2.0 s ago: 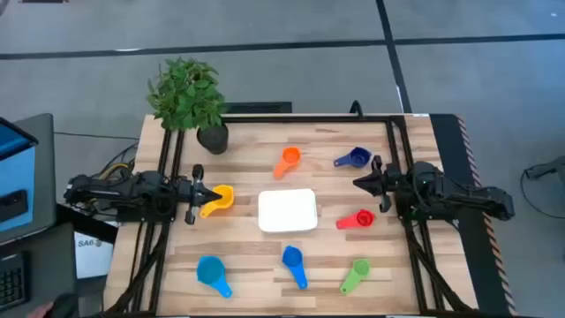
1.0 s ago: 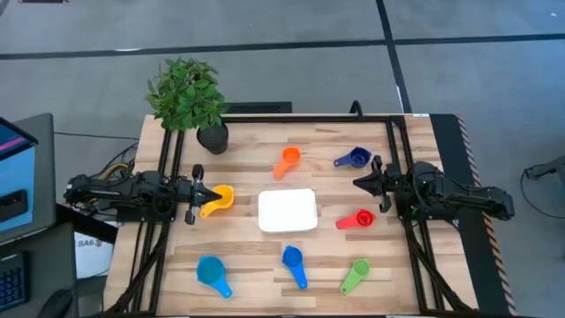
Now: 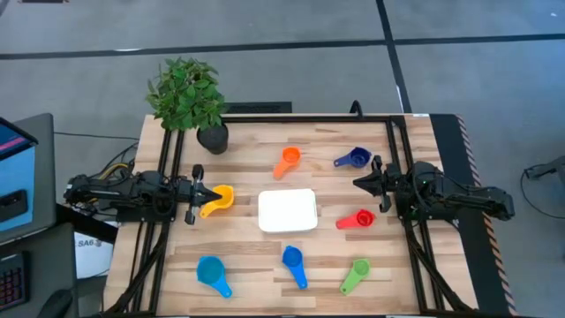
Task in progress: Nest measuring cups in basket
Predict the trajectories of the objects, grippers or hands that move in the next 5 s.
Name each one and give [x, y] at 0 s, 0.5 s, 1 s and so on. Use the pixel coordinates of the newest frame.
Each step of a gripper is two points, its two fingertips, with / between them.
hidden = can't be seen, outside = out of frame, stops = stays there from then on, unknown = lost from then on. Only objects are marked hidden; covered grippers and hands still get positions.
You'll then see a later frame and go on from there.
robot's left gripper: [222, 197]/[222, 197] [222, 194]/[222, 194] [220, 170]/[221, 171] [224, 165]/[226, 169] [235, 161]/[237, 165] [246, 167]/[249, 171] [239, 207]/[240, 211] [233, 231]/[234, 235] [232, 234]/[234, 239] [236, 200]/[238, 205] [229, 181]/[232, 185]
robot's right gripper: [353, 184]/[352, 182] [354, 165]/[354, 164] [353, 159]/[354, 157] [356, 144]/[361, 141] [354, 149]/[359, 147] [346, 155]/[350, 152] [336, 168]/[340, 165] [331, 174]/[335, 171] [332, 175]/[336, 173] [342, 166]/[346, 166] [333, 171]/[337, 169]

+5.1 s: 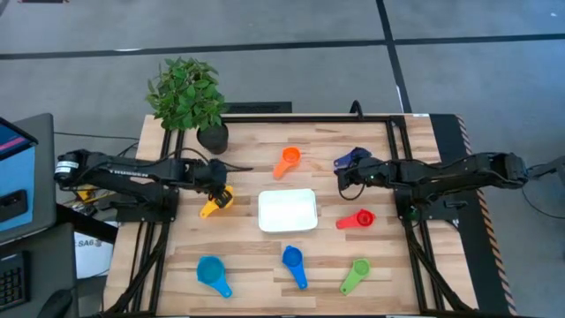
yellow measuring cup: [219, 200] [219, 200] [219, 200] [219, 200] [219, 200] [220, 199] [223, 200] [223, 223] [218, 257] [215, 264] [211, 272]
robot's left gripper: [223, 184]/[226, 187] [225, 181]/[228, 185] [264, 167]/[265, 171] [254, 174]/[256, 179] [224, 182]/[226, 186] [225, 181]/[227, 185] [227, 185]/[227, 185] [219, 207]/[219, 207] [213, 262]/[213, 262] [200, 266]/[200, 266] [200, 265]/[200, 265]
robot's right gripper: [333, 171]/[337, 170] [335, 166]/[339, 165] [344, 164]/[348, 163] [364, 165]/[370, 164] [354, 165]/[363, 163] [352, 170]/[360, 168] [350, 172]/[358, 169] [350, 171]/[356, 168] [347, 161]/[352, 157] stops

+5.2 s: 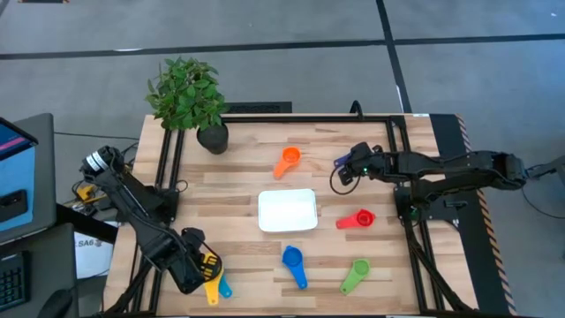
robot's left gripper: [202, 267]/[202, 267] [195, 269]/[199, 270] [193, 295]/[197, 297] [203, 296]/[205, 297] [214, 268]/[215, 269] [223, 227]/[224, 228] [236, 229]/[236, 230] [234, 237]/[234, 238] [234, 239]/[234, 239] [237, 244]/[237, 244] [234, 249]/[234, 249]
robot's right gripper: [343, 161]/[348, 158] [341, 164]/[347, 160] [340, 165]/[346, 162] [339, 169]/[344, 166] [331, 177]/[335, 173] [295, 219]/[297, 212] [267, 253]/[268, 249] [257, 263]/[257, 262] [238, 278]/[238, 277] [234, 287]/[234, 286] [235, 279]/[235, 278]

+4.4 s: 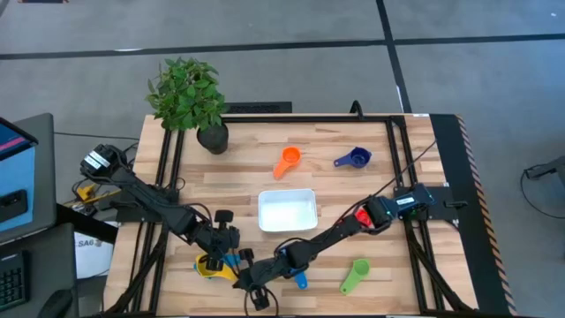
robot's left gripper: [237, 245]/[237, 245] [235, 248]/[235, 248] [231, 255]/[231, 255] [233, 256]/[233, 256] [242, 215]/[242, 215] [276, 164]/[277, 168] [319, 140]/[321, 147] [341, 142]/[342, 148] [343, 152]/[345, 160] [341, 154]/[344, 166] [341, 157]/[343, 166]
robot's right gripper: [234, 287]/[234, 287] [236, 280]/[236, 279] [234, 270]/[234, 270] [238, 270]/[237, 268] [256, 238]/[257, 229] [311, 196]/[316, 189] [346, 171]/[354, 167] [360, 180]/[369, 177] [362, 185]/[372, 182] stops

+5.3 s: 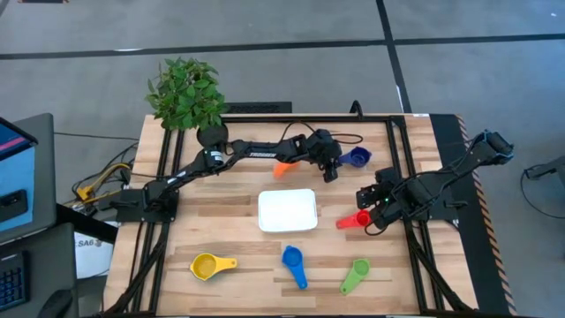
navy measuring cup: [355, 158] [344, 158] [334, 175] [336, 180] [336, 179] [336, 179] [336, 179] [336, 179] [335, 179] [334, 178] [337, 166]
robot's left gripper: [341, 158]/[343, 164] [331, 159]/[333, 165] [321, 175]/[322, 183] [324, 174]/[324, 182] [343, 161]/[343, 169] [343, 160]/[344, 168] [338, 163]/[339, 171] [338, 165]/[339, 171] [337, 171]/[338, 176] [338, 170]/[338, 170] [341, 157]/[341, 157]

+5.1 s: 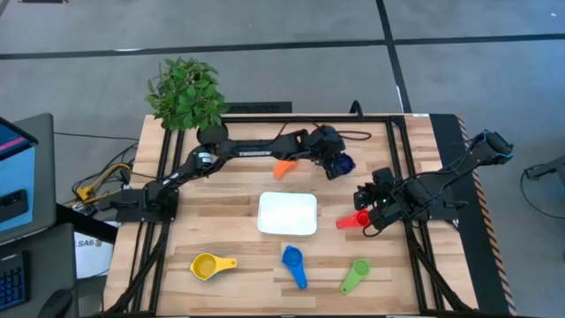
navy measuring cup: [337, 163] [314, 151] [269, 168] [243, 172] [251, 180] [258, 184] [260, 192] [260, 212] [260, 223] stops
robot's left gripper: [342, 153]/[342, 153] [314, 139]/[314, 139] [264, 157]/[264, 157] [239, 166]/[239, 166] [247, 176]/[247, 176] [251, 178]/[251, 178] [251, 185]/[253, 187] [257, 200]/[260, 208] [259, 211]/[258, 221] [256, 207]/[257, 212] [253, 211]/[254, 212]
robot's right gripper: [357, 185]/[365, 182] [352, 175]/[362, 169] [321, 181]/[328, 172] [283, 199]/[284, 189] [253, 206]/[256, 196] [250, 198]/[252, 190] [253, 209]/[253, 209] [261, 233]/[261, 233] [266, 245]/[266, 244] [265, 239]/[265, 239] [265, 241]/[265, 239]

